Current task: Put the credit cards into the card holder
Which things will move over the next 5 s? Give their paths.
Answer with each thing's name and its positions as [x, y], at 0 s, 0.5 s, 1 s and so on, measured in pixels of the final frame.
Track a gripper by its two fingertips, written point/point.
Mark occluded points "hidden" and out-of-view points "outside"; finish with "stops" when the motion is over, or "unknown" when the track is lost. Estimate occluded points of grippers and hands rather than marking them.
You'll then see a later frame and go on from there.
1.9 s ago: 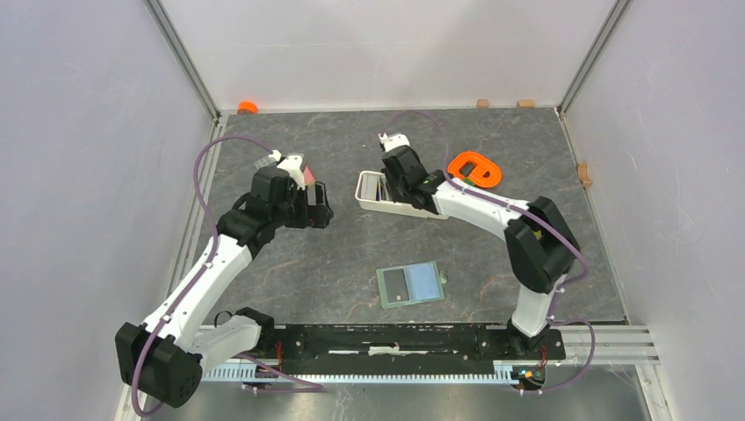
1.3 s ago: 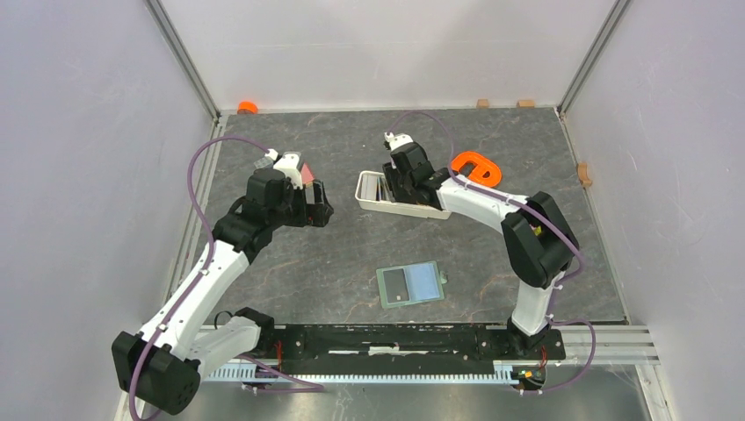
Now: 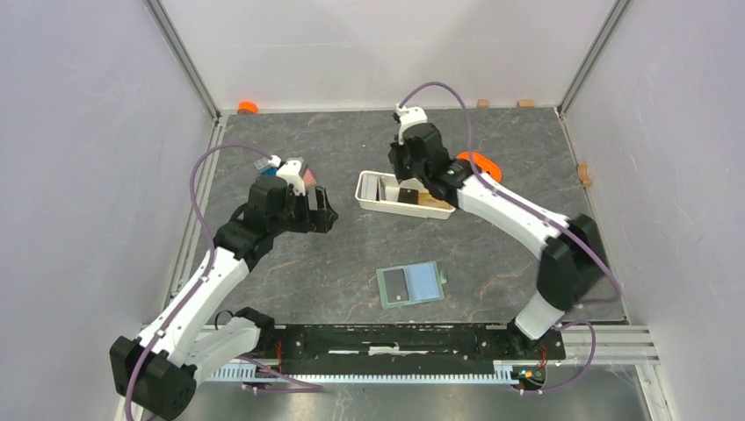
black credit card: [398, 166] [414, 221] [420, 279] [418, 283] [416, 285] [415, 285] [413, 284] stops
robot's left gripper: [308, 213]/[337, 215] [352, 272]/[374, 271] [366, 284]/[382, 280] [370, 284]/[382, 281] [372, 284]/[383, 281] [375, 284]/[384, 281] [376, 284]/[383, 282] stops
robot's right gripper: [398, 160]/[398, 160] [421, 241]/[421, 241] [421, 276]/[421, 276] [420, 278]/[420, 278] [418, 281]/[418, 281] [416, 280]/[416, 280] [415, 278]/[415, 278] [411, 280]/[411, 280] stops

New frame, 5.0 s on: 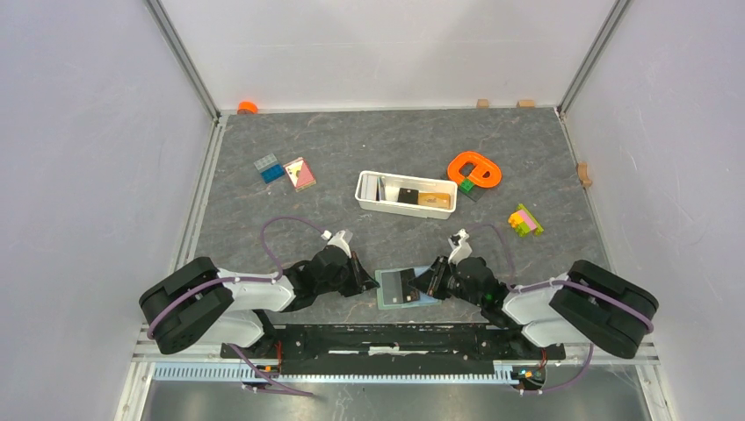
black credit card: [409, 285] [403, 287] [397, 288] stops
robot's left gripper: [378, 284]/[378, 284] [378, 284]/[378, 284] [378, 285]/[378, 285] [378, 285]/[378, 284] [358, 260]/[380, 255] [349, 205]/[372, 200] [351, 199]/[374, 194] [347, 199]/[371, 195] stops
robot's right gripper: [408, 282]/[410, 283] [409, 274]/[418, 273] [402, 281]/[406, 280] [396, 284]/[407, 282] [413, 232]/[442, 225] [443, 196]/[468, 194] [461, 191]/[476, 189] [457, 167]/[480, 163] [392, 193]/[412, 178] [379, 201]/[398, 187] [370, 199]/[392, 188]

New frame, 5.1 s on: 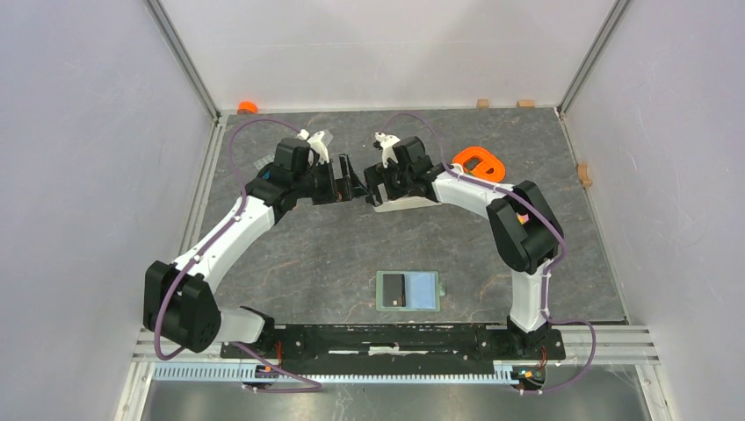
robot's left gripper: [344, 196]/[368, 192] [344, 196]/[368, 192] [344, 196]/[368, 193] [344, 196]/[368, 193] [344, 196]/[368, 193] [343, 196]/[367, 193] [342, 196]/[366, 192] [342, 196]/[366, 193] [342, 196]/[366, 193] [342, 196]/[366, 193] [352, 184]/[369, 191]
robot's right gripper: [369, 199]/[392, 187] [369, 198]/[391, 187] [369, 195]/[389, 185] [370, 196]/[395, 184] [368, 202]/[392, 190] [365, 198]/[389, 185] [366, 196]/[384, 187] [371, 193]/[379, 190] [377, 191]/[378, 191] [386, 183]/[386, 183] [406, 174]/[406, 174]

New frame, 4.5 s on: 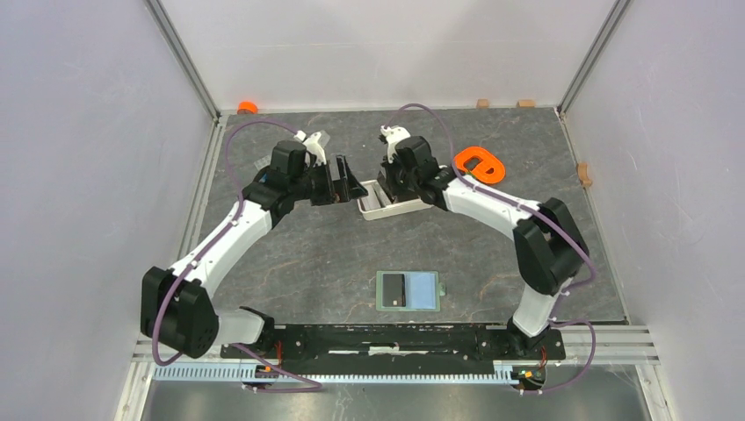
black credit card: [387, 186] [388, 187] [388, 190] [383, 199] [377, 221] [380, 274] [385, 296] [392, 294] [397, 292] stops
robot's left gripper: [342, 196]/[366, 193] [355, 183]/[371, 191] [379, 193]/[381, 202] [383, 202]/[383, 202] [379, 228]/[379, 228] [381, 294]/[381, 294] [385, 296]/[385, 296] [391, 294]/[391, 294] [398, 293]/[398, 293] stops
robot's right gripper: [387, 182]/[387, 182] [407, 174]/[407, 174] [395, 186]/[395, 186] [390, 193]/[390, 193] [396, 213]/[409, 200] [423, 238]/[447, 227] [435, 281]/[459, 272] [428, 287]/[452, 278] [449, 282]/[450, 282] stops

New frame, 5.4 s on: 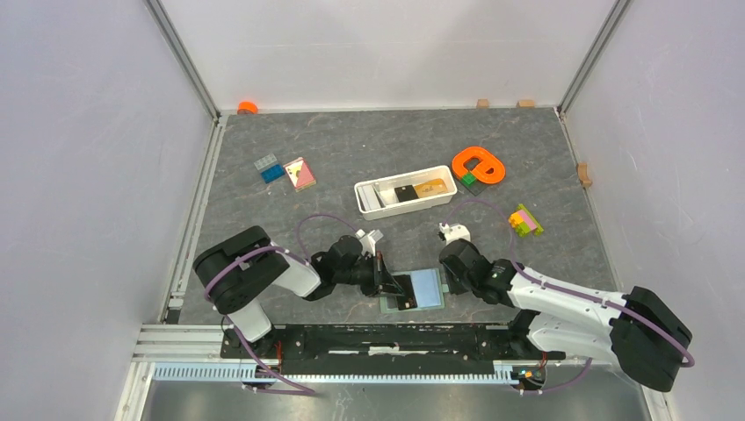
robot's right gripper: [450, 279]/[450, 279] [450, 279]/[450, 279] [450, 279]/[450, 279] [444, 280]/[466, 272] [435, 282]/[457, 275] [433, 277]/[453, 272] [436, 294]/[450, 290] [433, 288]/[438, 287] [429, 299]/[433, 298] [433, 292]/[433, 292] [435, 290]/[435, 290]

